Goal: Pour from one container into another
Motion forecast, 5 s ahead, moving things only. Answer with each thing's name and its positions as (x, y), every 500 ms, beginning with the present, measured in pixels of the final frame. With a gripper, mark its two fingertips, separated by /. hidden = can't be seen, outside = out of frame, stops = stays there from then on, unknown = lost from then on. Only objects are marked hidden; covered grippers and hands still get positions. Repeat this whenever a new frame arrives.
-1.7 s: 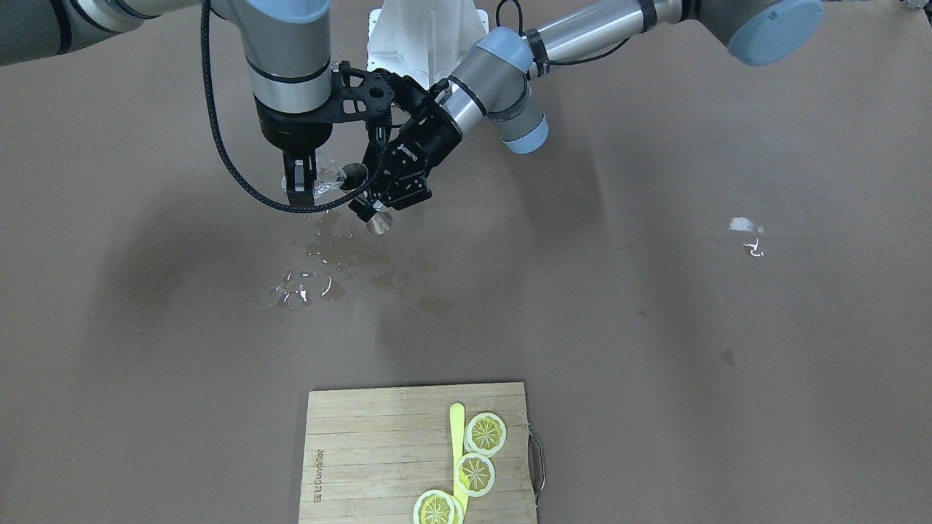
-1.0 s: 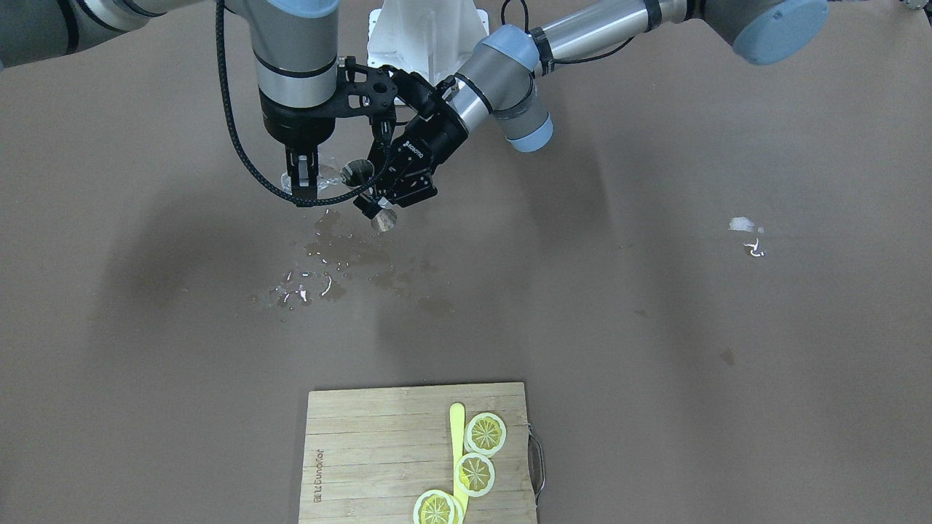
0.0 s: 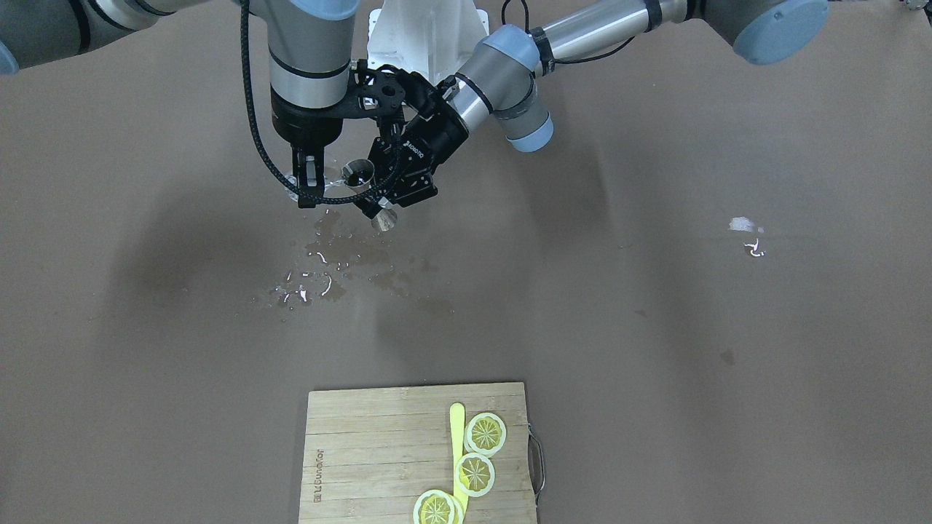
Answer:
small clear glass cup: (319, 180) (320, 180) (319, 178) (316, 170) (312, 162) (307, 159) (300, 163) (290, 168) (261, 181) (232, 195) (221, 210)
steel double-cone jigger: (371, 196) (371, 196) (371, 196) (371, 196) (371, 196) (372, 196) (372, 196) (377, 197) (406, 198) (436, 200) (494, 211)
robot's left gripper: (365, 216)/(358, 209) (365, 217)/(358, 209) (365, 217)/(358, 209) (365, 217)/(358, 209) (365, 216)/(358, 209) (365, 216)/(357, 209) (365, 216)/(357, 208) (367, 217)/(360, 209) (373, 216)/(366, 209) (402, 221)/(393, 213) (520, 238)/(508, 231)
robot's right gripper: (304, 178)/(307, 206) (305, 178)/(308, 206) (305, 178)/(308, 206) (307, 174)/(310, 202) (312, 163)/(315, 190) (301, 155)/(304, 183) (296, 164)/(295, 192) (291, 178)/(284, 205) (259, 191)/(249, 219) (250, 201)/(236, 229) (230, 216)/(216, 244)

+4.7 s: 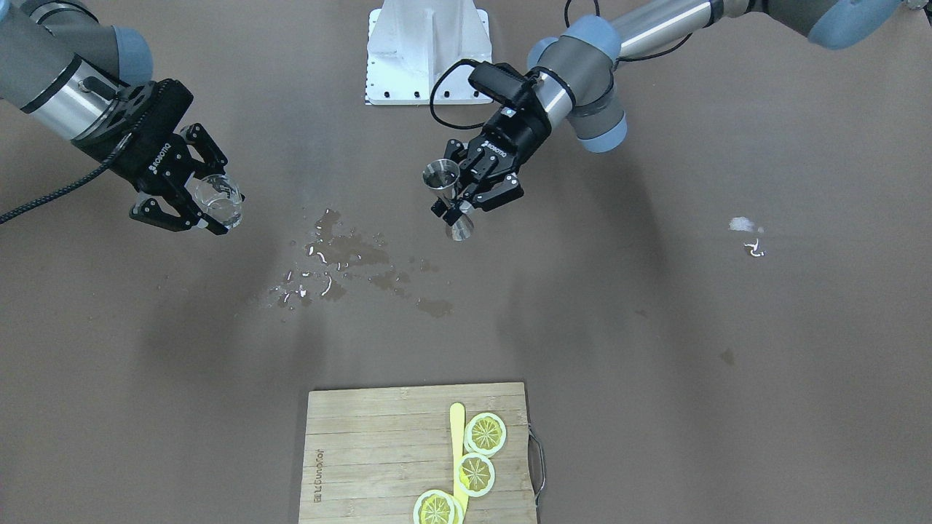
small clear glass cup: (218, 201) (223, 218) (227, 234) (231, 250) (238, 256) (241, 259) (239, 261) (238, 265) stops
steel double-cone jigger: (450, 201) (530, 219) (611, 237) (681, 255) (689, 270) (688, 278) (674, 277) (668, 269) (662, 261) (655, 254) (651, 251)
robot's left gripper: (444, 223)/(434, 216) (589, 254)/(576, 248) (666, 271)/(651, 266) (679, 280)/(664, 274) (676, 295)/(661, 290) (700, 307)/(684, 304) (682, 299)/(667, 298) (695, 297)/(682, 299) (680, 285)/(668, 287) (663, 268)/(652, 271) (663, 267)/(652, 269)
robot's right gripper: (241, 204)/(226, 232) (225, 226)/(212, 253) (224, 237)/(215, 264) (251, 247)/(246, 272) (260, 253)/(257, 278) (255, 253)/(253, 278) (254, 255)/(252, 279) (252, 250)/(248, 286) (250, 244)/(244, 291) stops

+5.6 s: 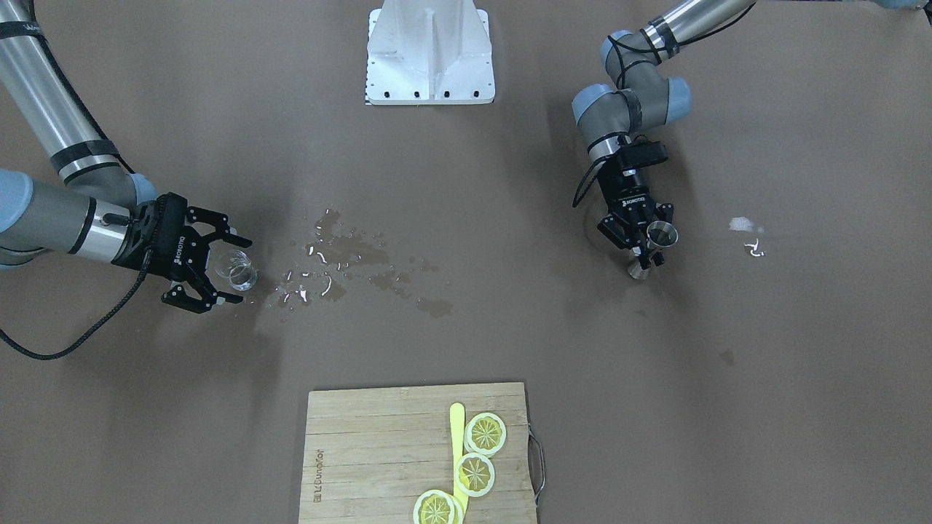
robot's left gripper: (660, 266)/(649, 268) (661, 262)/(640, 267) (671, 251)/(625, 263) (664, 228)/(617, 235) (666, 198)/(617, 203) (678, 167)/(624, 170) (673, 156)/(614, 159) (663, 197)/(597, 193) (741, 308)/(665, 294) (931, 362)/(852, 347) outside
robot's right gripper: (250, 248)/(241, 299) (244, 253)/(231, 307) (221, 288)/(194, 346) (178, 326)/(135, 376) (91, 359)/(25, 393) outside outside outside outside outside outside

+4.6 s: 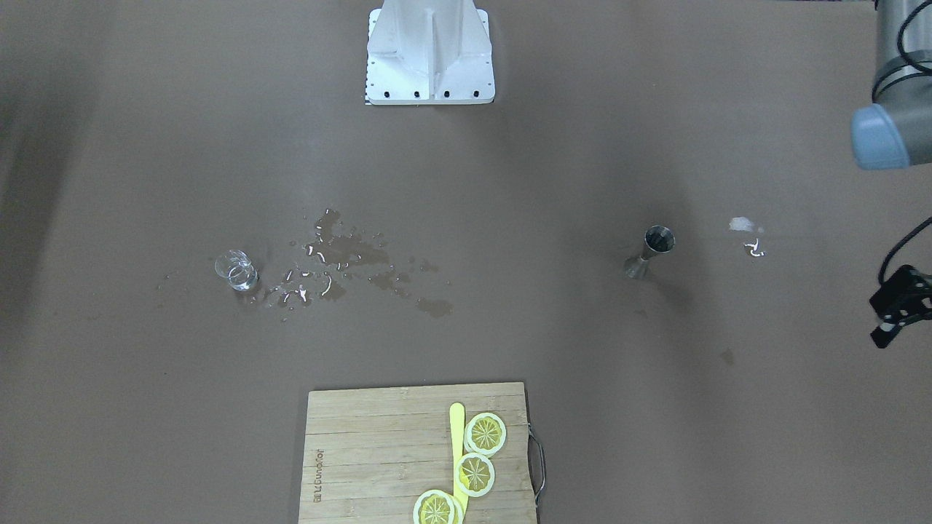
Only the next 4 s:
robot's left gripper: outside/(879, 343) outside outside outside outside outside stops

